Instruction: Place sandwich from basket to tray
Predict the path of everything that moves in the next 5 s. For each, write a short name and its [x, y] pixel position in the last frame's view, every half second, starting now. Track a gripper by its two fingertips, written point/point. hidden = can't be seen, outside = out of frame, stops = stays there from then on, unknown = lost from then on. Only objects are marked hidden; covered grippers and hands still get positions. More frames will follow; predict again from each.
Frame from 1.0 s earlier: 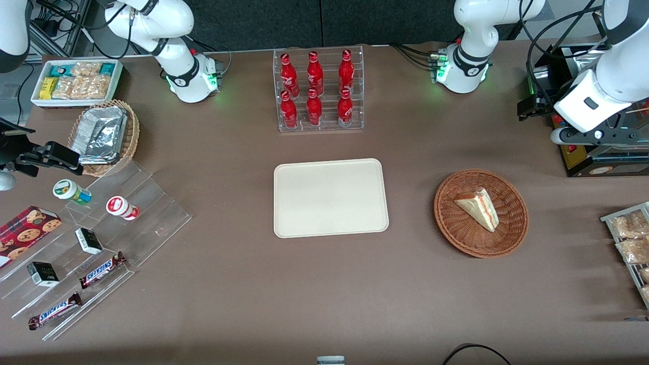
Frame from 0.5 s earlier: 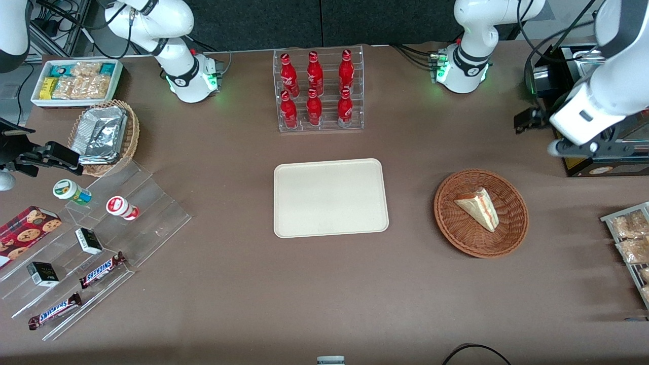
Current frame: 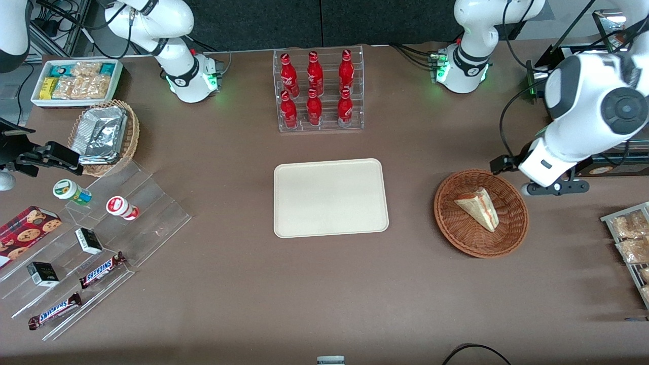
triangular sandwich: [479, 208] [479, 208] [479, 208] [479, 208] [479, 208] [479, 208] [482, 203] [449, 203] [389, 200] [349, 199] [339, 203]
gripper: [496, 171]/[530, 169] [486, 198]/[512, 184] [479, 211]/[500, 194] [474, 210]/[493, 192] [473, 208]/[484, 197] [473, 204]/[476, 201] [481, 196]/[485, 194] [446, 191]/[450, 189] [384, 187]/[389, 186] [345, 185]/[349, 185] [337, 192]/[341, 191]

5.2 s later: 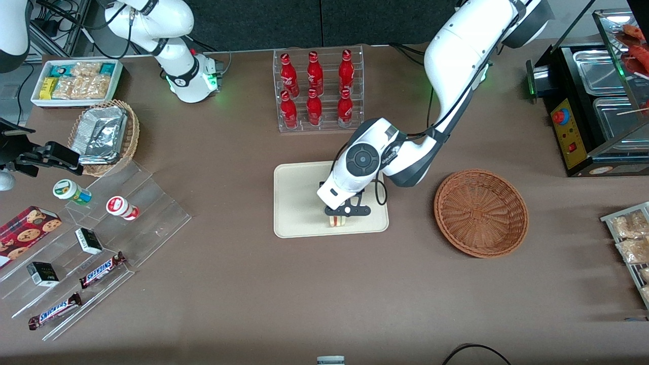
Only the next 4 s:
gripper: [336, 193]/[340, 193] [333, 194]/[337, 194] [330, 194]/[340, 194] [323, 193]/[349, 194] [339, 190]/[367, 196] [391, 197]/[423, 204] [435, 210]/[469, 215] [480, 205]/[517, 208] [513, 174]/[553, 176]

